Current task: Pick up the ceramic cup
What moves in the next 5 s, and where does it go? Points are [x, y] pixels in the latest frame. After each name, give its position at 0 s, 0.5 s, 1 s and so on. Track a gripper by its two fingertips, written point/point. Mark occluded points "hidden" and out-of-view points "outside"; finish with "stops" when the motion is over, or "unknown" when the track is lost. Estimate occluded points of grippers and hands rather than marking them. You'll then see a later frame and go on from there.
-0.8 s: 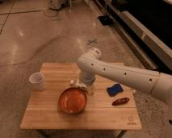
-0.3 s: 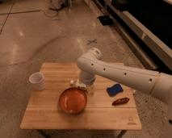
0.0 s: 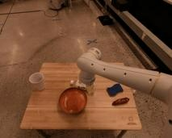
robot gripper: [91, 94]/[85, 88] [91, 94]/[85, 88] [91, 94]/[85, 88] [91, 94]/[85, 87] [84, 90]/[78, 83] [69, 83]/[63, 77] [56, 78]/[47, 73] [48, 78]/[39, 74] [42, 80]/[35, 76] [41, 82]/[37, 77] [41, 81]/[38, 78]

